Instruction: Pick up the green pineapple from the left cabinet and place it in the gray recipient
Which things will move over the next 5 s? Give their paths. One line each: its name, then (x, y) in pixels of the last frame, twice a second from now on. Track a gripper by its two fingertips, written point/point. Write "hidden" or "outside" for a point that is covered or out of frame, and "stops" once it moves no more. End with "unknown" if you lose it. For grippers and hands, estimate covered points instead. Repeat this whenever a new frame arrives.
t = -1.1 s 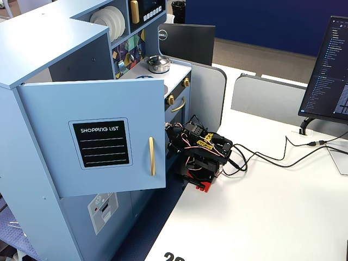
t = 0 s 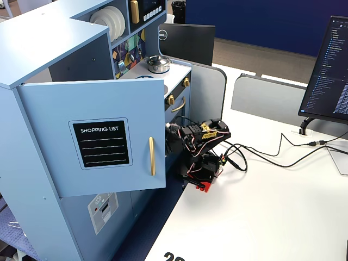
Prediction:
robot gripper: (151, 158)/(148, 155) (138, 151)/(136, 144) (125, 143)/(124, 133) (127, 146)/(126, 137) (129, 149)/(128, 141) (133, 144)/(133, 137) (147, 108)/(148, 101) (126, 79)/(131, 76) (129, 97)/(133, 88) (140, 119)/(142, 112) (151, 140)/(151, 136)

